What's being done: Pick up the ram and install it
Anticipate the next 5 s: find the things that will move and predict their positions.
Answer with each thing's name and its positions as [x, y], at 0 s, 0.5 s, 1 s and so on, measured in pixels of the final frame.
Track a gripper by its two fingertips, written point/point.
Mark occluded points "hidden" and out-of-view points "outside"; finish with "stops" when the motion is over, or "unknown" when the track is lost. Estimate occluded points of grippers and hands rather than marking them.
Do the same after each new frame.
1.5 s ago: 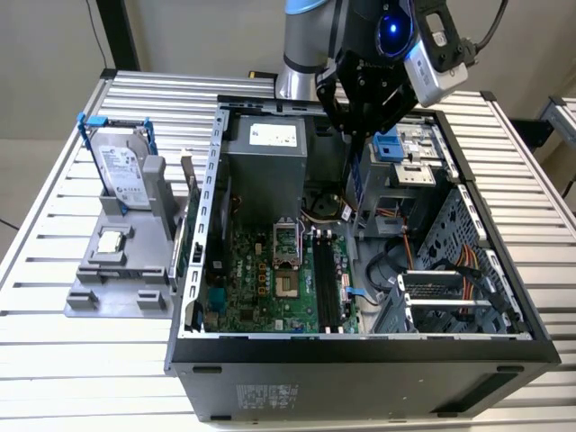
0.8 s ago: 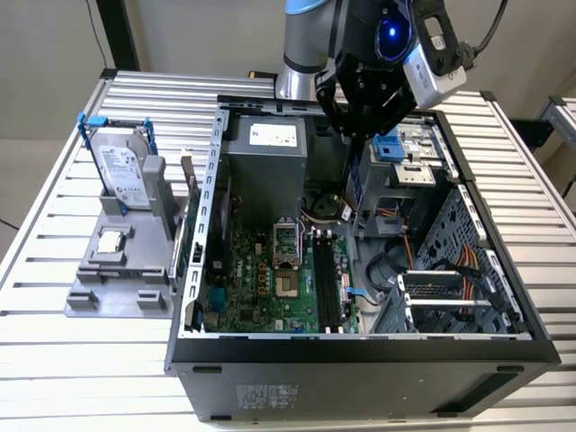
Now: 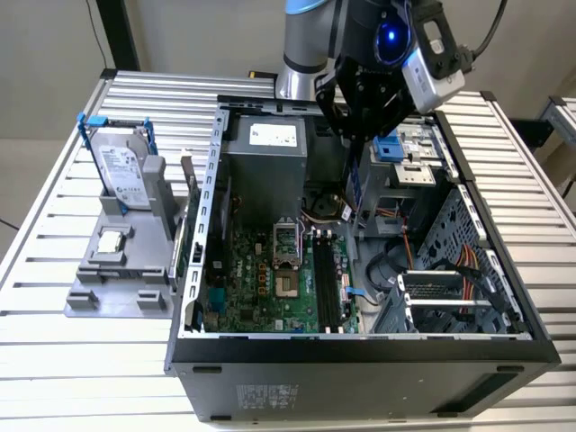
blue RAM stick: [356, 178] [355, 179] [355, 181] [355, 182] [355, 183] [355, 184] [357, 185] [359, 186] stops
black robot gripper: [351, 166]/[357, 166] [351, 168]/[357, 168] [350, 169]/[357, 169] [350, 170]/[356, 170] [350, 171]/[356, 171] [351, 172]/[357, 172] [352, 173]/[359, 173] [354, 175]/[361, 175] [356, 176]/[362, 176] stops

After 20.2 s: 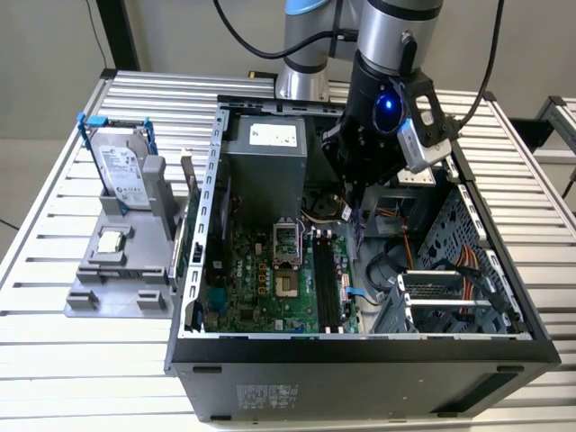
blue RAM stick: [356, 220] [356, 220] [356, 221] [356, 222] [356, 223] [356, 224] [356, 225] [356, 227] [356, 229] stops
black robot gripper: [352, 209]/[358, 209] [351, 209]/[358, 209] [351, 210]/[357, 210] [351, 211]/[357, 211] [351, 212]/[357, 212] [351, 213]/[357, 213] [351, 214]/[357, 214] [351, 216]/[357, 216] stops

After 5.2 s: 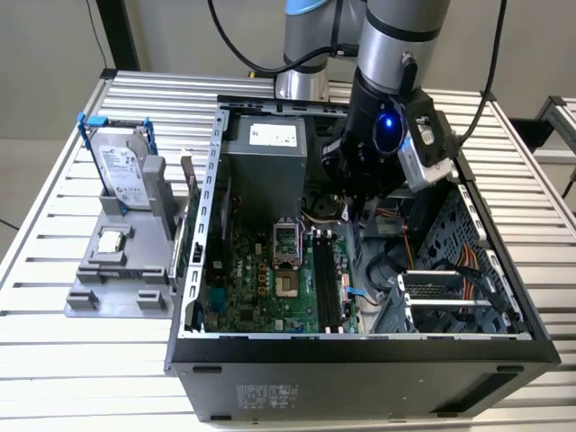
blue RAM stick: [356, 233] [355, 235] [354, 237] [353, 240] [352, 244] [351, 247] [351, 250] [350, 253] [349, 256] stops
black robot gripper: [352, 221]/[357, 221] [351, 223]/[357, 223] [350, 226]/[356, 226] [349, 229]/[355, 229] [348, 232]/[354, 232] [348, 235]/[353, 235] [347, 239]/[352, 239] [346, 242]/[352, 242] [346, 244]/[351, 244] stops

